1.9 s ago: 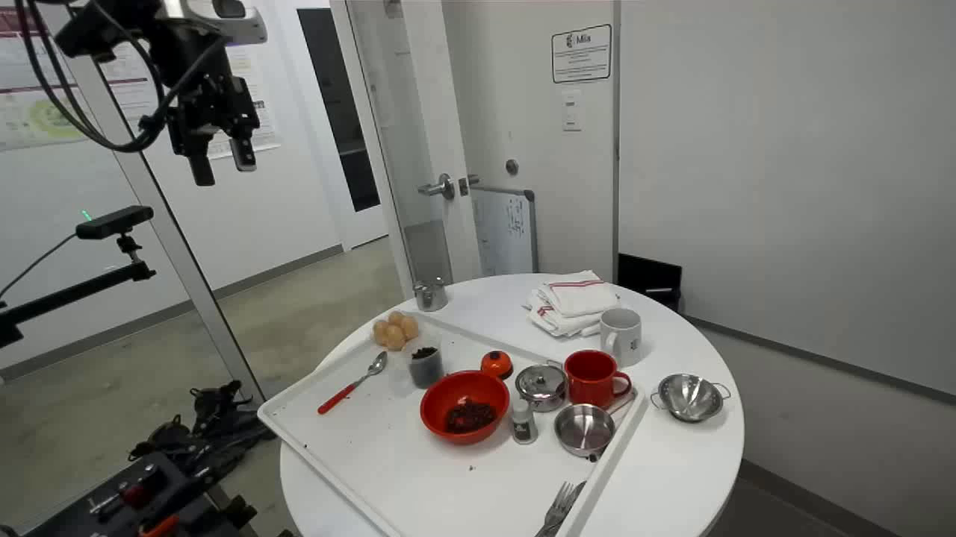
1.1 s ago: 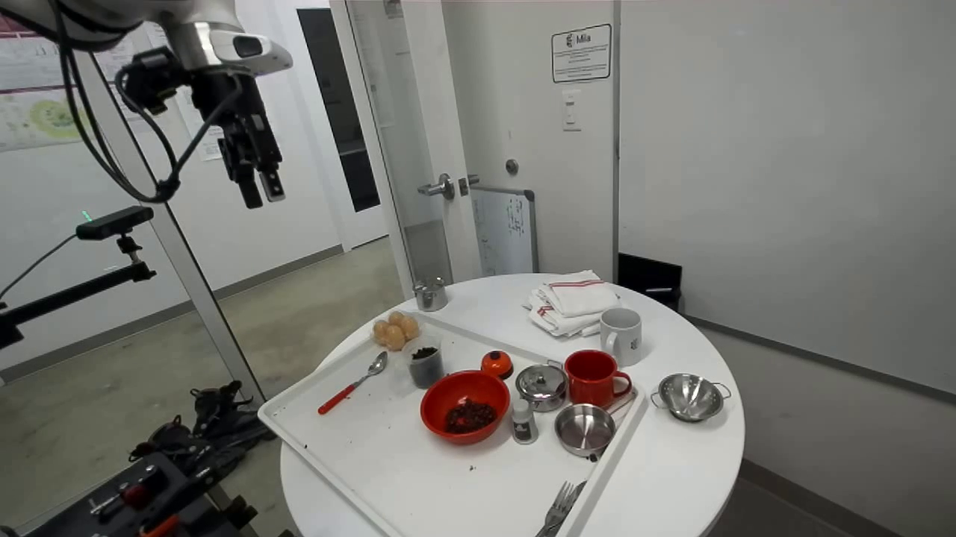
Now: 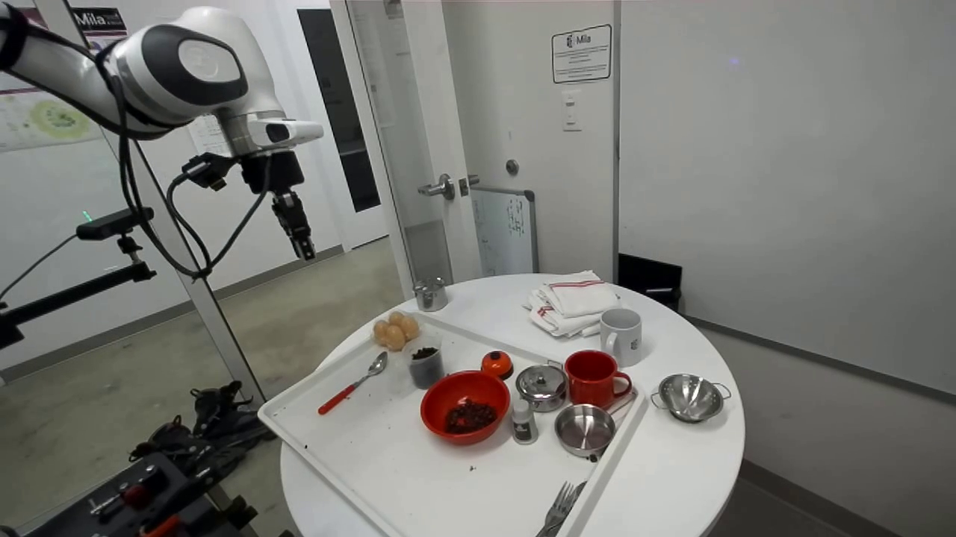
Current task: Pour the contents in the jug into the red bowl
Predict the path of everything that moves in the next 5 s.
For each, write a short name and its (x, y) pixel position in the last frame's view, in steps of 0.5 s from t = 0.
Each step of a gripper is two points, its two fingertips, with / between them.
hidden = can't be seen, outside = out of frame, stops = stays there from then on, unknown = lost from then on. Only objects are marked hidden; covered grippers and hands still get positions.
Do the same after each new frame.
gripper: (314, 261)/(307, 256) (337, 307)/(333, 294) (343, 345)/(340, 329) (337, 357)/(330, 339) (349, 370)/(343, 354) (376, 389)/(368, 372) (392, 386)/(375, 369) (396, 377)/(380, 360) (399, 372)/(384, 356) (404, 379)/(392, 367) (403, 376)/(398, 372)

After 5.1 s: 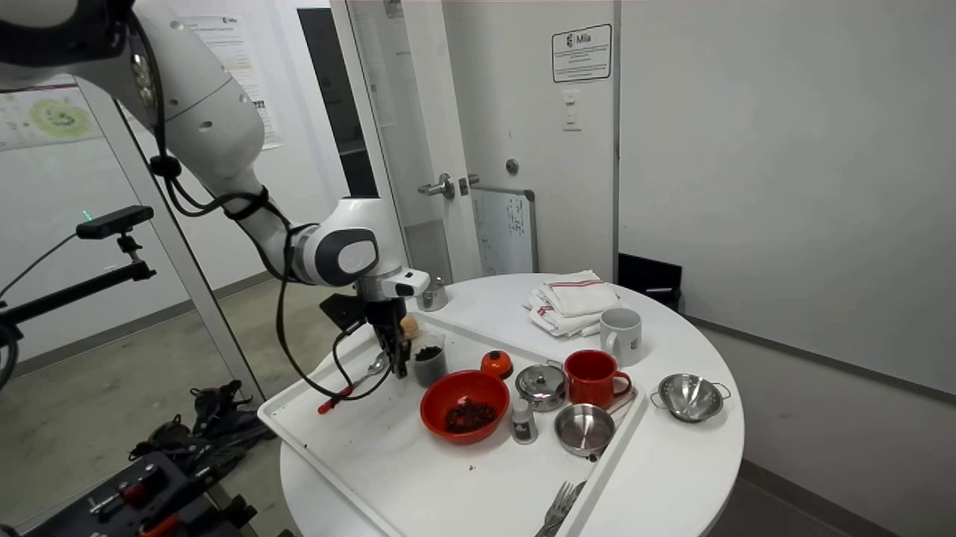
clear plastic jug with dark contents: (427, 358) (422, 352) (424, 327) (433, 332) (423, 342) (416, 347) (410, 353) (405, 355) (404, 339) (402, 326) (397, 322)
gripper: (403, 376)/(398, 371) (395, 367)/(391, 362) (391, 332)/(390, 328) (397, 332)/(399, 328) (385, 337)/(389, 332) (382, 336)/(388, 330) (378, 337)/(384, 330) (375, 341)/(381, 336) (389, 325)/(396, 319) (373, 303)/(380, 296) (365, 299)/(373, 292)

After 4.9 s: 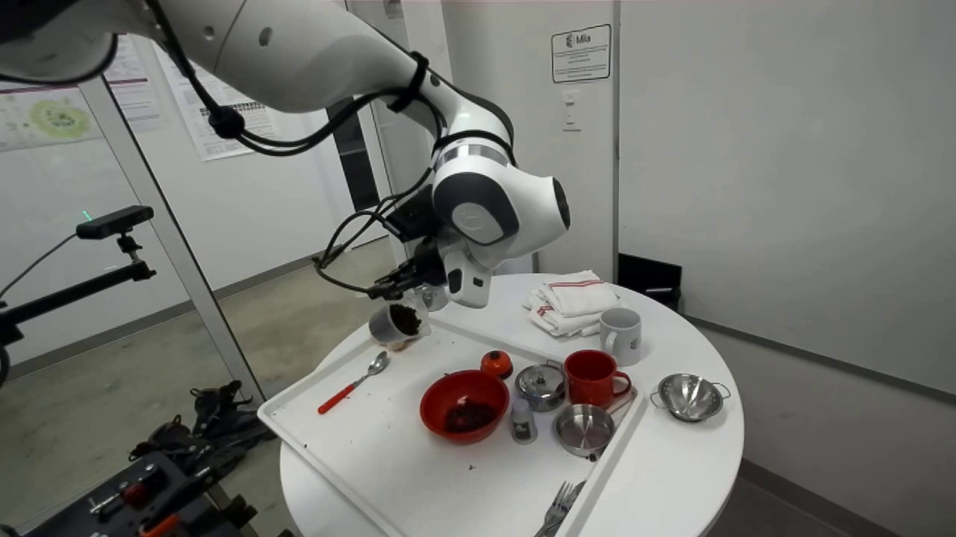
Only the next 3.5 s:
clear plastic jug with dark contents: (399, 321) (387, 327) (388, 327) (394, 326) (397, 329) (406, 340) (420, 355) (431, 362)
gripper: (369, 299)/(376, 292) (354, 303)/(361, 296) (370, 301)/(378, 294) (368, 293)/(376, 286) (368, 293)/(376, 286) (377, 322)/(383, 316) (391, 334)/(397, 329) (404, 348)/(411, 343)

